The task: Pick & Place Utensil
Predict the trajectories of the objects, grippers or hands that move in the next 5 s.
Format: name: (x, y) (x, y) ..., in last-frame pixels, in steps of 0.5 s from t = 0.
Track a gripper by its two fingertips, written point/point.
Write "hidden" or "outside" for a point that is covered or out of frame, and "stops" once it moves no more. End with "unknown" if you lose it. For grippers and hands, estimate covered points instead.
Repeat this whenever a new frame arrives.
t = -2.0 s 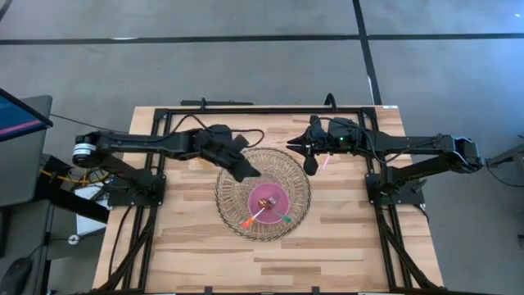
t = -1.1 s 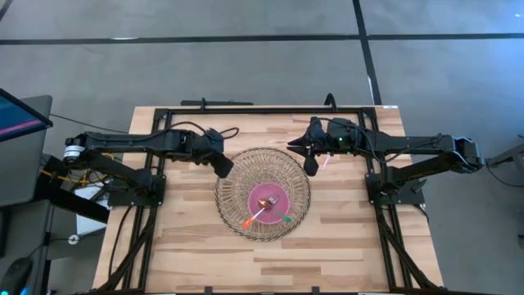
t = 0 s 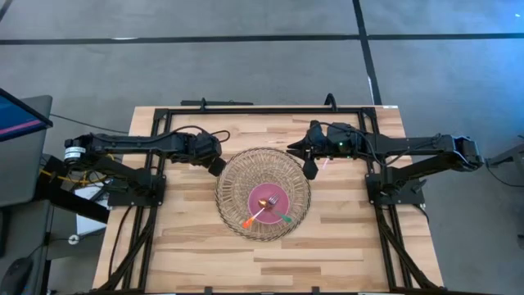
yellow plastic cup: (206, 159) (206, 159) (215, 156) (225, 159) (236, 167) (242, 167) stops
robot's left gripper: (209, 156)/(211, 157) (208, 159)/(209, 160) (218, 159)/(218, 159) (236, 166)/(236, 166) (243, 173)/(243, 174) (245, 171)/(247, 174) (248, 168)/(250, 171) (246, 159)/(247, 163) (249, 162)/(250, 166) (250, 161)/(251, 165) (238, 155)/(240, 159)
robot's right gripper: (286, 151)/(287, 147) (288, 152)/(288, 149) (288, 152)/(288, 149) (288, 152)/(288, 149) (288, 152)/(288, 149) (288, 152)/(288, 149) (288, 152)/(288, 149) (288, 152)/(289, 149) (296, 146)/(297, 143) (314, 145)/(317, 143) (332, 144)/(335, 143)

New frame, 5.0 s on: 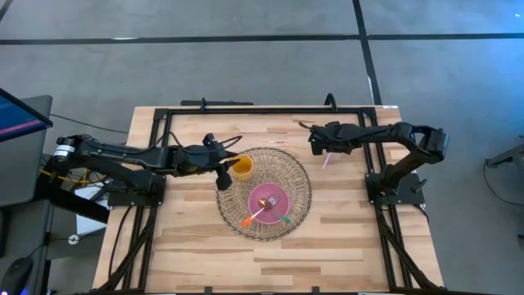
pink drinking straw: (331, 152) (331, 152) (331, 152) (331, 152) (327, 151) (325, 150) (324, 150) (325, 150) (326, 150) (307, 141) (283, 131)
robot's right gripper: (332, 144)/(335, 143) (336, 133)/(340, 133) (336, 133)/(339, 133) (339, 137)/(342, 137) (332, 131)/(335, 131) (330, 134)/(333, 135) (326, 128)/(329, 129) (323, 132)/(326, 133) (321, 134)/(322, 134) (303, 135)/(303, 135) (278, 131)/(278, 130)

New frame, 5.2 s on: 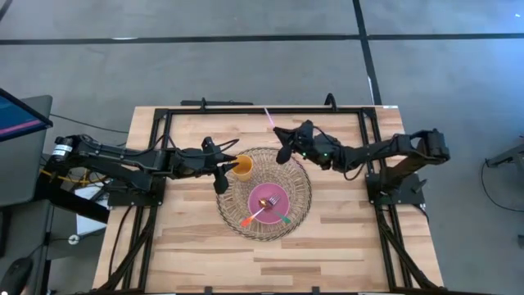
pink drinking straw: (273, 126) (264, 126) (244, 129) (235, 134) (231, 145) (233, 152) stops
robot's left gripper: (237, 159)/(239, 163) (237, 159)/(239, 163) (237, 159)/(239, 163) (238, 161)/(239, 165) (238, 160)/(239, 165) (238, 160)/(239, 165) (238, 160)/(239, 165) (234, 165)/(235, 170) (215, 167)/(215, 172) (196, 161)/(196, 166) (197, 172)/(197, 177)
robot's right gripper: (274, 129)/(274, 129) (267, 127)/(267, 127) (244, 130)/(244, 130) (234, 135)/(235, 135) (230, 145)/(230, 144) (229, 148)/(231, 143) (229, 143)/(232, 138) (248, 147)/(249, 140) (283, 156)/(285, 149) (307, 160)/(309, 152) (325, 160)/(327, 153)

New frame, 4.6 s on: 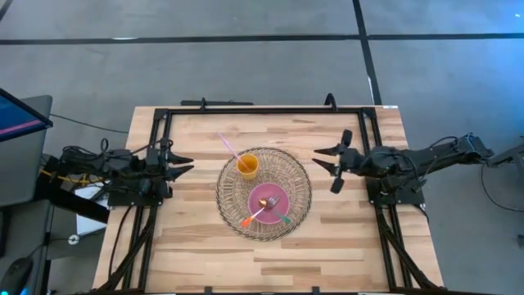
robot's left gripper: (194, 161)/(194, 165) (199, 174)/(198, 179) (204, 175)/(204, 180) (206, 171)/(206, 176) stops
robot's right gripper: (312, 159)/(313, 152) (328, 160)/(330, 153) (333, 162)/(335, 155) (330, 171)/(331, 164) (329, 178)/(328, 171) (329, 185)/(328, 178) stops

